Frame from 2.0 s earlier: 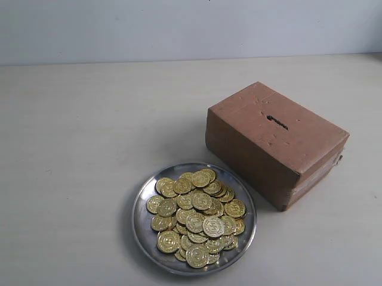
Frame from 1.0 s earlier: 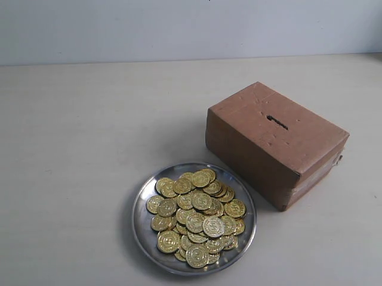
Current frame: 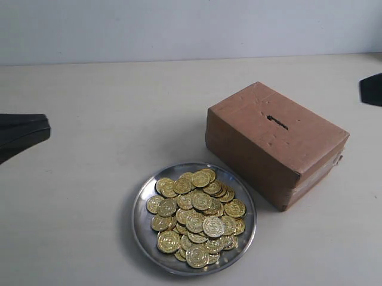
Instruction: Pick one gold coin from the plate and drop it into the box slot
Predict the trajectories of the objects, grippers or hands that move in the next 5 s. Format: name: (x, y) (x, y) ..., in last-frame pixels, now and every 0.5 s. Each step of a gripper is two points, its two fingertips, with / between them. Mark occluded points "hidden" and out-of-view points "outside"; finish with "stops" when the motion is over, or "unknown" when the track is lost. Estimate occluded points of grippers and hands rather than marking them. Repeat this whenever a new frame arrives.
robot's left gripper: (53, 124)/(53, 125) (82, 142)/(83, 143) (146, 194)/(146, 195) (196, 171)/(196, 171) (189, 157)/(189, 158) (255, 110)/(255, 111) (188, 130)/(188, 131) (165, 168)/(165, 169) (174, 204)/(174, 204) (172, 203)/(172, 204) (188, 200)/(188, 200)
robot's right gripper: (357, 96)/(357, 96) (221, 195)/(232, 183) (238, 187)/(243, 178) (288, 135)/(288, 134) (300, 130)/(300, 130) (299, 130)/(300, 130) (298, 128)/(298, 128) (297, 127)/(297, 127) (292, 129)/(293, 129) stops

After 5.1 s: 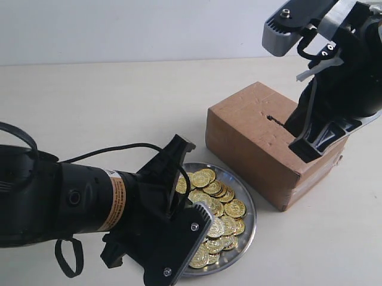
robot's left gripper: (189, 204)/(189, 205) (192, 204)/(189, 209) (230, 172)/(195, 212) (228, 179)/(193, 203) (226, 177)/(193, 202) (217, 172)/(184, 199) (171, 148)/(169, 155) (162, 131)/(162, 131) (148, 130)/(148, 131) (145, 124)/(145, 125) (144, 121)/(144, 122)
robot's right gripper: (291, 130)/(291, 129) (291, 130)/(291, 129) (289, 130)/(289, 130) (296, 131)/(296, 131) (296, 131)/(296, 131) (287, 135)/(287, 135) (224, 189)/(227, 186) (206, 236)/(222, 216) (205, 238)/(224, 214) (204, 241)/(223, 217) (201, 241)/(221, 218)

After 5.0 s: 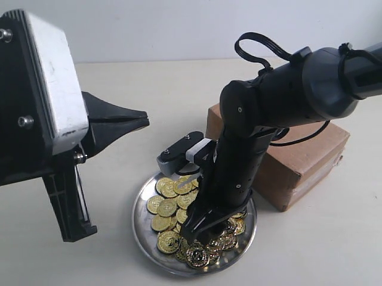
gold coin: hidden hidden hidden hidden hidden hidden hidden hidden (194, 232) (189, 247) hidden
robot's left gripper: (144, 121)/(144, 122) (144, 121)/(144, 122) (144, 122)/(144, 122) (144, 122)/(144, 122) (144, 122)/(144, 122) (144, 122)/(144, 122) (144, 121)/(144, 122) (131, 160)/(130, 161) (160, 176)/(134, 215) (174, 221)/(146, 261) (188, 237)/(157, 275)
robot's right gripper: (201, 241)/(221, 218) (200, 240)/(220, 217) (202, 242)/(222, 220) (197, 245)/(216, 221) (200, 244)/(217, 222) (203, 243)/(218, 223) (204, 231)/(218, 212) (192, 242)/(199, 214) (195, 259)/(193, 218) (191, 276)/(185, 231) outside/(171, 242)

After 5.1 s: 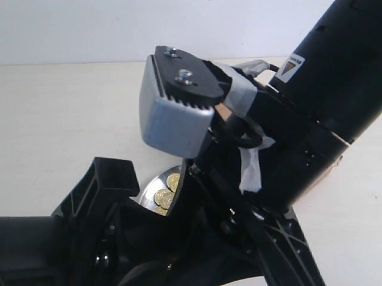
robot's left gripper: (192, 238)/(165, 272) (181, 258)/(179, 259) (178, 259)/(177, 260) (174, 267)/(173, 269) (244, 113)/(242, 114) (293, 82)/(292, 84) (287, 108)/(286, 109) (279, 117)/(278, 118) (277, 123)/(276, 123) (278, 122)/(277, 123) (285, 109)/(273, 123)
robot's right gripper: outside/(169, 242) outside/(168, 241) (196, 282)/(186, 213) (272, 207)/(273, 145) outside/(372, 222) outside outside outside outside outside outside

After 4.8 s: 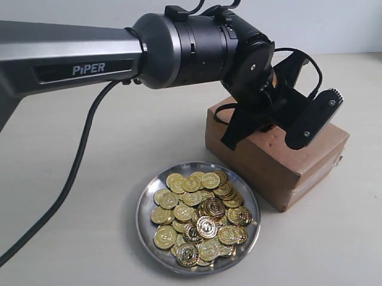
robot's left gripper: (284, 115)/(274, 127) (186, 19)/(186, 20) outside (6, 188)/(6, 189) (31, 226)/(31, 226) (31, 226)/(32, 226) outside outside stops
robot's right gripper: outside (347, 122)/(347, 121) (381, 30)/(381, 30) (361, 118)/(361, 118) (359, 143)/(359, 142) (359, 143)/(359, 142) outside outside outside outside outside

